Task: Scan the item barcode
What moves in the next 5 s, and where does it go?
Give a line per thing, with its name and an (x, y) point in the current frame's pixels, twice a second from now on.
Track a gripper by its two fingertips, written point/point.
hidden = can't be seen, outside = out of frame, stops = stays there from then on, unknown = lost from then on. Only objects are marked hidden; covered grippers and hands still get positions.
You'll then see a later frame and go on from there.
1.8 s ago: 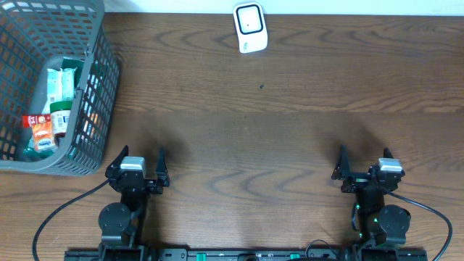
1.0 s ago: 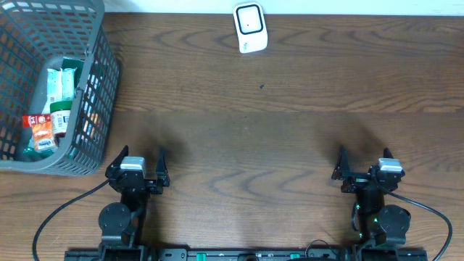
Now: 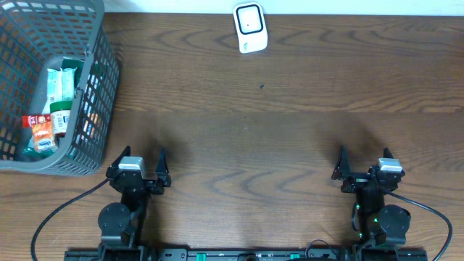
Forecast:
robot's left gripper: (132, 147)/(163, 148) (121, 142)/(156, 144) (91, 98)/(136, 100) (51, 35)/(98, 32) outside/(36, 45) (2, 92)/(34, 72) (30, 102)/(57, 83) (43, 100)/(71, 83) (54, 112)/(80, 97) (55, 109)/(76, 96) (63, 125)/(89, 109)

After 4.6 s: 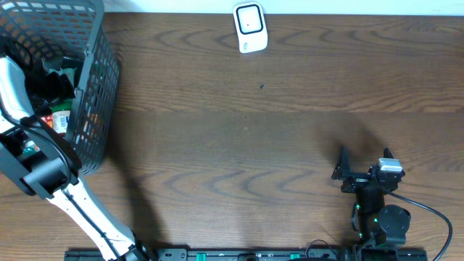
small jar with green lid: (61, 118) (62, 120) (61, 118) (56, 112) (59, 125) (57, 119) (57, 120) (56, 120) (51, 114) (21, 82) (55, 65)
robot's left gripper: (55, 112)/(79, 98) (65, 125)/(89, 110) (61, 119)/(82, 106) (46, 108)/(68, 95) (50, 120)/(78, 103) (37, 113)/(67, 94) (33, 122)/(62, 100) (45, 130)/(72, 110) (50, 129)/(69, 114) outside/(23, 76) (62, 83)/(93, 68)

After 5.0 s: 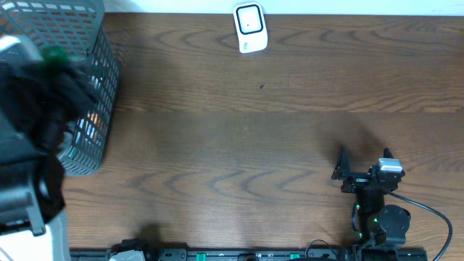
small jar with green lid: (55, 65) (201, 104) (238, 129) (266, 149) stops
robot's left gripper: (62, 83)/(93, 68) (192, 109)/(218, 108) (238, 143)/(261, 144) (254, 151)/(277, 153) (251, 151)/(281, 153) (251, 150)/(281, 153) (253, 124)/(288, 130) (232, 115)/(250, 118) (166, 81)/(169, 81) (57, 63)/(72, 51) outside/(2, 85)

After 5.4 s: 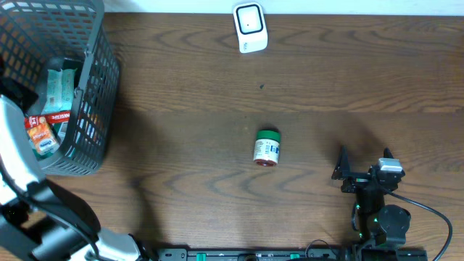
small orange packet: (43, 138) (44, 137) (46, 136) (49, 135) (52, 134) (57, 133) (57, 134) (57, 135) (55, 134) (51, 132) (48, 129)
robot's left gripper: outside/(21, 102) (20, 138)/(45, 115) (32, 145)/(54, 126) (35, 130)/(45, 121) (43, 134)/(60, 118) (55, 131)/(73, 113) (50, 133)/(69, 116) (56, 129)/(70, 116) (57, 138)/(69, 128) (61, 132)/(62, 131) (41, 117)/(42, 116)

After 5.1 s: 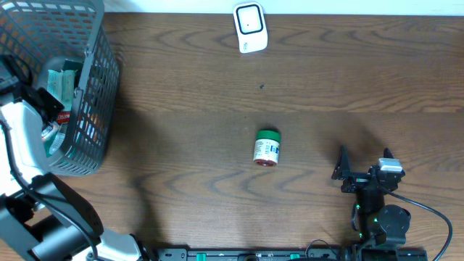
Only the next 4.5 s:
small orange packet: (47, 129) (53, 139) hidden hidden hidden (62, 63) (120, 74) (176, 94) (205, 117) (233, 139)
robot's left gripper: (45, 119)/(46, 119) (59, 136)/(68, 128) (59, 136)/(70, 126) (62, 140)/(71, 132) (52, 122)/(53, 121) (40, 77)/(42, 76) (128, 74)/(128, 74) (198, 99)/(199, 99) (232, 113)/(233, 112) (232, 115)/(234, 115)

